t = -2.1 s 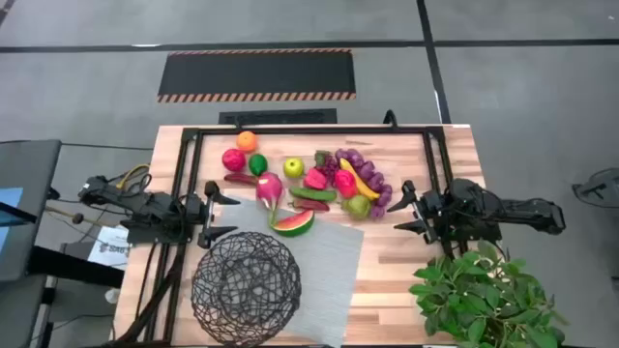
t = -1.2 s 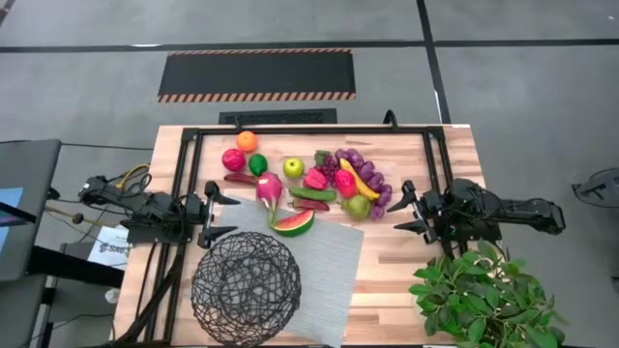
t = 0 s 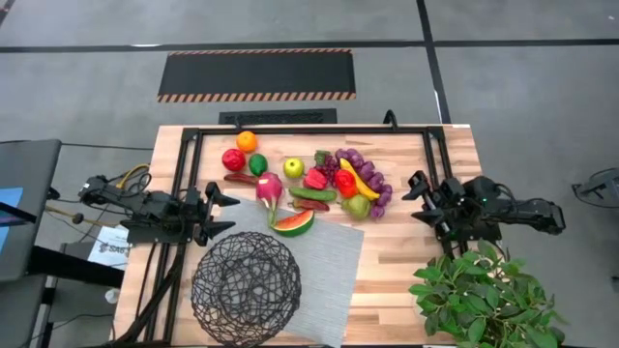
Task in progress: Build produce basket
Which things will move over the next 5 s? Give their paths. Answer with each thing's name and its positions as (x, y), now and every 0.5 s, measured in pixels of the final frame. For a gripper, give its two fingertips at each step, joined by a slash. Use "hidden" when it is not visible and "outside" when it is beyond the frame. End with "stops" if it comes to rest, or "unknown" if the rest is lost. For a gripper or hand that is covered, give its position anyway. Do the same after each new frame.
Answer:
red pomegranate: (233, 159) (233, 159) (233, 159) (233, 159) (233, 159) (233, 159) (233, 159) (233, 159) (234, 159) (245, 166) (234, 188)
robot's left gripper: (240, 203)/(236, 223) (238, 190)/(237, 207) (226, 172)/(230, 187) (238, 163)/(251, 175) (226, 149)/(242, 159) (222, 146)/(238, 154) (229, 152)/(244, 161) (231, 155)/(243, 161) (231, 152)/(243, 157) (241, 157)/(247, 162) (231, 174)/(224, 186)
robot's right gripper: (414, 213)/(404, 196) (416, 206)/(406, 190) (404, 189)/(400, 175) (395, 175)/(396, 166) (388, 185)/(389, 177) stops

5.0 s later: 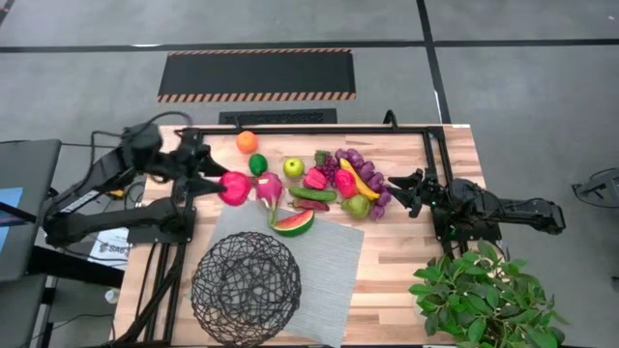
red pomegranate: (234, 188) (240, 220) (246, 252) (247, 276) (244, 271) (251, 269) stops
robot's left gripper: (231, 174)/(224, 186) (209, 188)/(191, 205) (250, 240)/(239, 256) (248, 263)/(250, 281) (242, 258)/(246, 276) (240, 245)/(245, 270) (236, 189)/(247, 213) (241, 165)/(250, 188) (237, 173)/(242, 194) stops

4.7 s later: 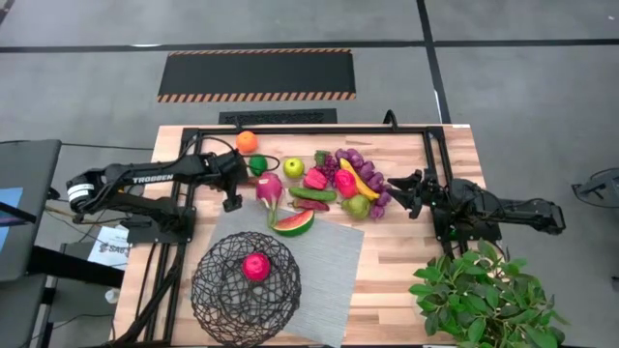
dark red chili pepper: (244, 181) (244, 181) (244, 181) (244, 181) (244, 180) (249, 172) (255, 162) (251, 194) (245, 238) (239, 263) (235, 271)
robot's left gripper: (238, 178)/(243, 198) (238, 167)/(246, 186) (240, 173)/(248, 191) (241, 178)/(247, 191) (244, 183)/(247, 187) (245, 173)/(248, 177) (257, 157)/(260, 161) (269, 204)/(269, 207) (251, 250)/(253, 254) (241, 270)/(245, 273) (234, 271)/(238, 272)

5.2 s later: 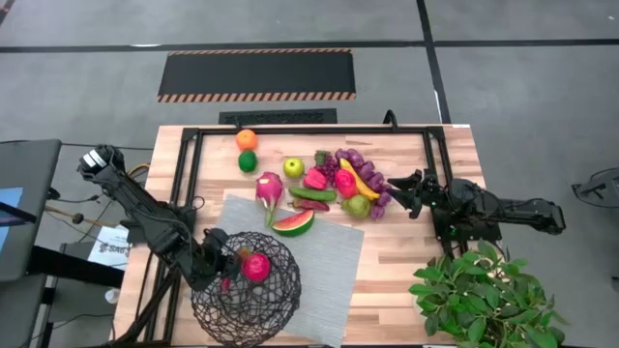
pink dragon fruit: (270, 193) (270, 193) (270, 193) (270, 193) (270, 193) (270, 193) (271, 193) (271, 193) (271, 205) (270, 235) (267, 267)
robot's left gripper: (235, 269)/(239, 270) (230, 276)/(235, 278) (225, 273)/(234, 278) (232, 272)/(243, 277) (247, 212)/(254, 220) (250, 177)/(266, 188) (263, 185)/(281, 194) (264, 190)/(279, 196) (267, 187)/(275, 190) (278, 187)/(284, 192) (266, 261)/(267, 268)

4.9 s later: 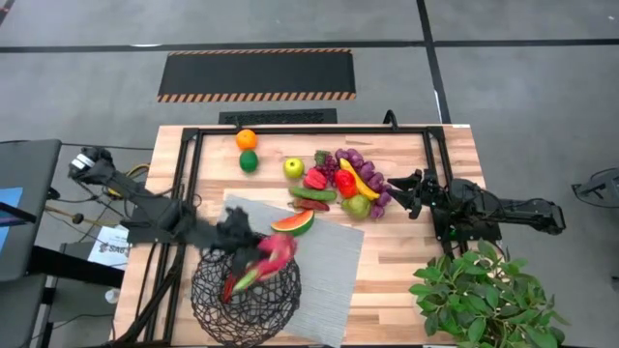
pink dragon fruit: (270, 259) (254, 298) (254, 300) (259, 295) (262, 292) (264, 293) stops
robot's left gripper: (271, 248)/(272, 255) (255, 289)/(257, 296) (255, 290)/(257, 299) (260, 283)/(262, 294) (262, 281)/(265, 292) (264, 281)/(267, 295) (266, 274)/(272, 293) (269, 281)/(274, 299) (270, 286)/(273, 304) (278, 262)/(279, 280) (277, 185)/(290, 200)

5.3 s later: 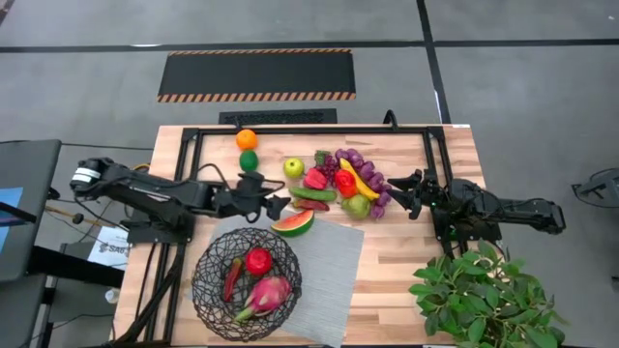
watermelon slice: (293, 223) (293, 223) (293, 223) (293, 223) (292, 223) (291, 221) hidden hidden (279, 265) (254, 304) (247, 313)
robot's left gripper: (275, 191)/(291, 199) (309, 196)/(321, 213) (305, 213)/(315, 233) (296, 209)/(306, 229) (293, 213)/(302, 233) (295, 217)/(301, 229) (301, 213)/(306, 223) (304, 202)/(309, 214) (280, 257)/(283, 273) (251, 300)/(254, 316) (241, 309)/(242, 326)

